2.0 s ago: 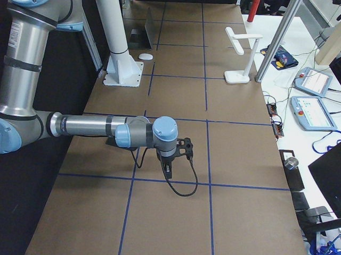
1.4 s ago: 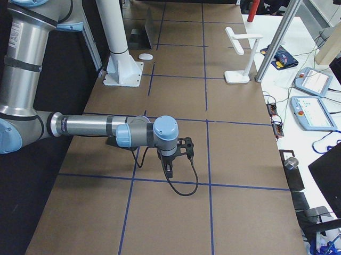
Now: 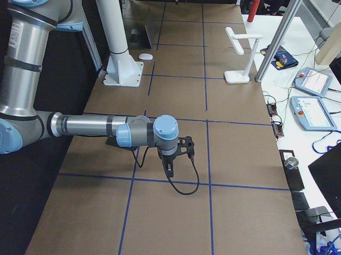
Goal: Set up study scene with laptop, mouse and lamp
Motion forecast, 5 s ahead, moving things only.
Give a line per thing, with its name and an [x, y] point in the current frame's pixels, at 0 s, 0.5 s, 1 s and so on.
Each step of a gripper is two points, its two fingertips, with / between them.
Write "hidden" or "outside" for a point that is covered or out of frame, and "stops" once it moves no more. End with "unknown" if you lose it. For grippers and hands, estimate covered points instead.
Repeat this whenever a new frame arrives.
grey laptop: [143, 33] [143, 33] [143, 33] [143, 33] [143, 33] [143, 33] [143, 33] [142, 36] [142, 38] [148, 35] [158, 36]
robot's left gripper: [184, 3]/[177, 5] [171, 7]/[161, 7] [164, 11]/[153, 9] [159, 14]/[149, 13] [155, 18]/[145, 16] [152, 21]/[142, 19] [153, 24]/[143, 22] [152, 25]/[144, 24] [150, 25]/[149, 25] [158, 20]/[158, 20] [169, 16]/[168, 16]

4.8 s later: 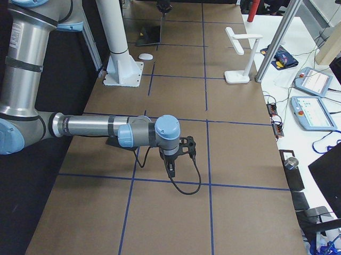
grey laptop: [152, 33] [164, 40] [177, 46] [188, 52] [195, 59] [202, 64] stops
robot's left gripper: [163, 18]/[163, 17] [174, 17]/[174, 17] [188, 23]/[188, 23] [202, 32]/[201, 32] [214, 44]/[213, 44] [215, 48]/[214, 48] [218, 45]/[209, 46] [214, 33]/[202, 35] [202, 21]/[192, 24] [195, 12]/[189, 16] [189, 4]/[185, 9]
robot's right gripper: [169, 156]/[171, 174] [169, 156]/[171, 174] [169, 156]/[171, 174] [169, 156]/[171, 174] [169, 156]/[171, 174] [169, 156]/[171, 174] [169, 157]/[171, 175] [169, 156]/[171, 174] [170, 154]/[173, 172] [171, 148]/[172, 165] [163, 140]/[161, 157]

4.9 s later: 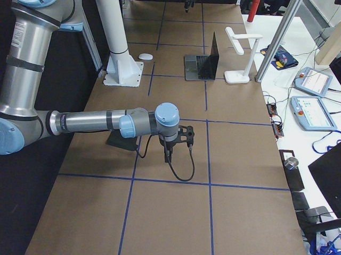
black mouse pad: [123, 140] [123, 140] [123, 140] [123, 140] [123, 140] [123, 140] [123, 140] [123, 140] [126, 138] [145, 128] [167, 114]
robot's right gripper: [165, 140]/[163, 157] [149, 141]/[146, 157] [139, 139]/[135, 154] [136, 139]/[132, 153] [132, 140]/[127, 154] [130, 142]/[127, 152] [129, 145]/[128, 149] [129, 146]/[128, 149] [131, 143]/[131, 143] [148, 133]/[148, 133] [169, 121]/[169, 121]

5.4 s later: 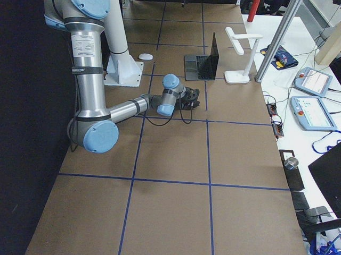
black mouse pad: [188, 101] [198, 98] [205, 96] stops
robot's left gripper: [186, 4]/[183, 7] [186, 4]/[183, 7] [186, 3]/[183, 7] [188, 2]/[184, 5] [185, 7]/[182, 10] [176, 18]/[173, 22] [163, 34]/[159, 39] [151, 49]/[147, 55] [150, 55]/[147, 61] [150, 52]/[147, 58] [148, 52]/[144, 59]
robot's right gripper: [191, 104]/[191, 104] [209, 95]/[209, 95] [211, 98]/[210, 101] [212, 98]/[210, 108] [206, 110]/[209, 121] [196, 141]/[202, 156] [174, 161]/[178, 180] [171, 162]/[175, 181] [170, 160]/[175, 179] stops

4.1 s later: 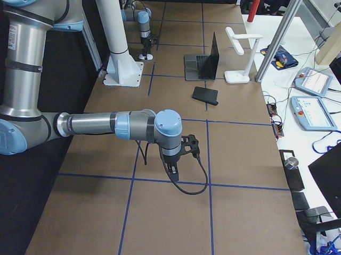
white computer mouse: [145, 56] [145, 56] [145, 56] [145, 56] [145, 56] [148, 55] [151, 54] [155, 52] [163, 56] [173, 66] [182, 74]
robot's left gripper: [150, 54]/[147, 60] [150, 51]/[147, 58] [147, 53]/[144, 59] [147, 54]/[143, 61] [147, 54]/[144, 61] [146, 56]/[143, 61] [146, 55]/[144, 59] [153, 52]/[151, 56] [161, 53]/[159, 57] [171, 63]/[170, 68] [184, 75]/[183, 81]
robot's right gripper: [170, 160]/[174, 179] [168, 160]/[173, 179] [168, 161]/[172, 180] [167, 162]/[171, 180] [167, 162]/[170, 181] [167, 162]/[170, 181] [167, 162]/[171, 181] [167, 162]/[170, 181] [166, 164]/[170, 183] stops

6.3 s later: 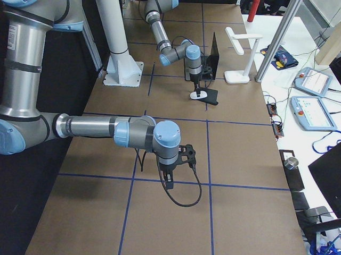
robot's left gripper: [198, 91]/[199, 97] [197, 89]/[199, 97] [195, 84]/[196, 92] [188, 67]/[186, 75] [184, 44]/[179, 50] [190, 25]/[184, 31] [192, 7]/[187, 12] outside/[181, 2] outside stops

